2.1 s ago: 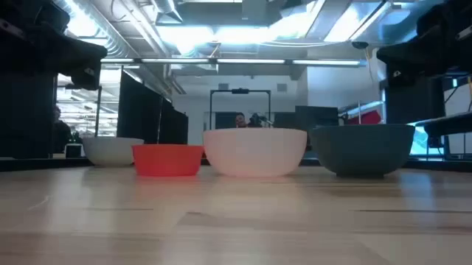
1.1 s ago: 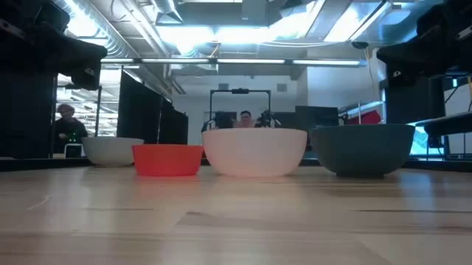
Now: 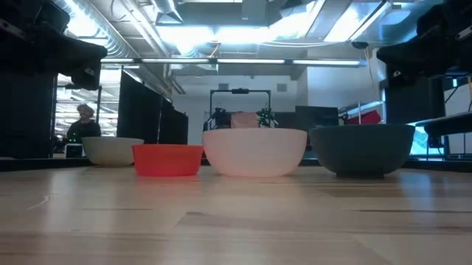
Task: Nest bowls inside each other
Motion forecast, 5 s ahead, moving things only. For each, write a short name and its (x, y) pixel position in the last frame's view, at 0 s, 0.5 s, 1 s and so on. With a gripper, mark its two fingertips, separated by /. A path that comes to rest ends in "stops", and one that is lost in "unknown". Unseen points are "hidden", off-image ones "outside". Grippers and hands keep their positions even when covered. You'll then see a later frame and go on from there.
white bowl: (113, 151) (113, 151) (113, 151) (113, 151) (113, 151) (113, 151) (113, 151) (126, 138) (175, 110) (248, 88) (249, 100)
robot's left gripper: (107, 54)/(107, 54) (111, 52)/(111, 52) (122, 48)/(122, 48) (123, 56)/(126, 52) (131, 87)/(141, 86) (129, 123)/(139, 124) (127, 147)/(136, 148) (148, 136)/(149, 136) (199, 75)/(199, 75) (240, 80)/(240, 80) (236, 94)/(236, 94)
robot's right gripper: (377, 53)/(377, 53) (375, 56)/(374, 56) (370, 61)/(370, 61) (364, 62)/(364, 62) (363, 60)/(363, 60) (364, 73)/(364, 73) (364, 76)/(364, 76) (364, 79)/(364, 79) (365, 84)/(365, 84) stops

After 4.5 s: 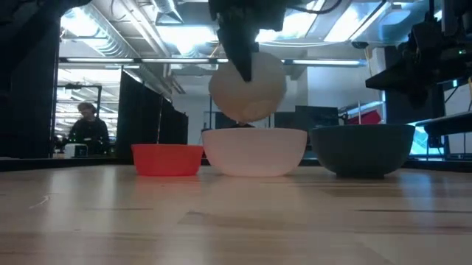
white bowl: (248, 88) (249, 100) (250, 113) (248, 127) (247, 141) (247, 144) (247, 144) (245, 144) stops
small red bowl: (167, 160) (167, 160) (166, 160) (164, 159) (161, 159) (161, 159) stops
pale pink bowl: (254, 151) (254, 151) (254, 151) (251, 151) (249, 151) (249, 151) (249, 151) (247, 151) stops
dark grey bowl: (361, 149) (361, 149) (361, 149) (361, 149) (361, 149) (361, 149) (360, 149) (319, 116) (261, 79) (243, 111) (241, 132)
robot's left gripper: (240, 80)/(240, 80) (236, 94)/(236, 94) (233, 115)/(231, 115) (230, 103)/(224, 101) (211, 47)/(211, 45) (163, 49)/(164, 48) (145, 55)/(145, 54) stops
robot's right gripper: (365, 84)/(365, 84) (365, 84)/(365, 84) (365, 84)/(365, 84) (365, 83)/(365, 83) (360, 95)/(361, 100) (340, 126)/(347, 131) (340, 132)/(344, 137) (322, 103)/(322, 103) (264, 97)/(264, 97) (246, 129)/(247, 129) (263, 126)/(268, 130)

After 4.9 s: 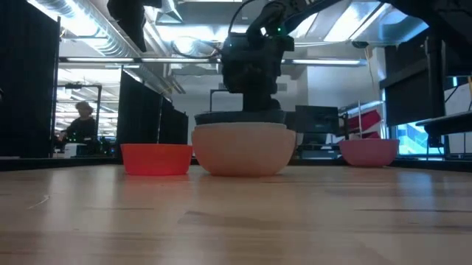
dark grey bowl: (240, 132) (244, 132) (247, 133) stops
dark pink bowl: (369, 152) (369, 152) (369, 152) (368, 151) (367, 151) (323, 126) (279, 102) (253, 92) (252, 105) (251, 113) (251, 113)
robot's left gripper: (145, 54)/(144, 53) (141, 55)/(141, 54) (141, 54)/(141, 54) (141, 55)/(140, 54) (143, 54)/(143, 54) (140, 55)/(139, 54) (131, 56)/(130, 56) (130, 57)/(130, 56) (138, 60)/(137, 58) (148, 84)/(146, 81) (156, 123)/(154, 121)
robot's right gripper: (255, 124)/(259, 130) (299, 127)/(306, 127) (335, 139)/(342, 137) (348, 150)/(356, 147) (337, 148)/(337, 148) (298, 106)/(298, 106) (261, 57)/(261, 57) (243, 92)/(243, 92) (231, 60)/(233, 68) (233, 34)/(238, 40) (240, 10)/(246, 17)

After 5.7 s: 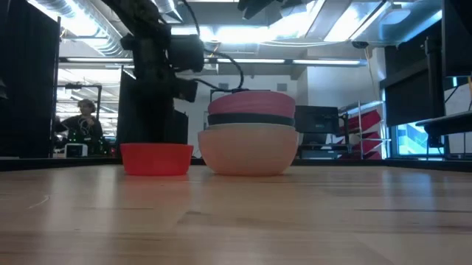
small red bowl: (157, 159) (147, 151) (197, 40) (243, 93) hidden hidden hidden hidden hidden hidden hidden
robot's left gripper: (162, 154)/(161, 153) (178, 123)/(178, 123) (215, 47)/(215, 47) (243, 85)/(243, 85) (245, 114)/(245, 113) (234, 87)/(233, 82) (194, 24)/(186, 12) outside outside outside outside
robot's right gripper: (242, 9)/(247, 17) outside/(268, 1) outside outside outside outside outside outside outside/(327, 1) outside/(328, 1) outside

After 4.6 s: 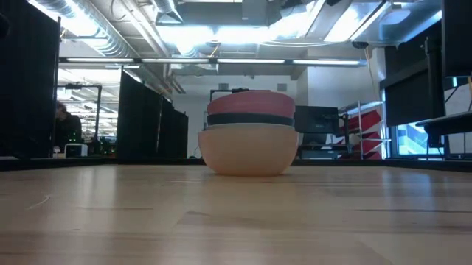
red cup: hidden hidden (105, 94) (149, 122) (165, 139) (160, 140) stops
robot's left gripper: outside outside (113, 109)/(113, 109) (160, 126)/(160, 126) (166, 135)/(166, 134) (168, 133)/(166, 132) (175, 71)/(172, 66) (156, 13)/(153, 4) stops
robot's right gripper: outside/(329, 1) outside outside/(323, 7) (315, 2)/(320, 13) (319, 4)/(324, 15) (322, 5)/(327, 16) (368, 4)/(366, 19) outside outside outside outside

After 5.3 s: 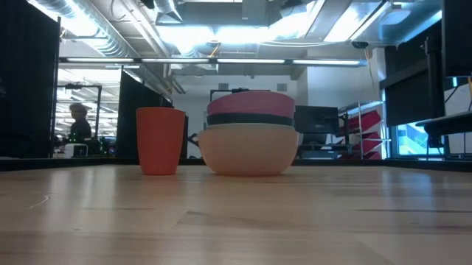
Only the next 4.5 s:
red cup: (160, 140) (160, 140) (160, 140) (160, 140) (158, 138) (150, 138) stops
orange cup: hidden (244, 10) (177, 25) (173, 72) (169, 94) (150, 117) stops
robot's left gripper: (153, 10)/(151, 1) outside outside outside outside outside outside outside outside outside
robot's right gripper: outside (248, 1)/(248, 1) (188, 32)/(188, 32) (184, 65)/(184, 65) (178, 85)/(178, 85) (184, 68)/(185, 70) (209, 22)/(209, 24) outside outside outside

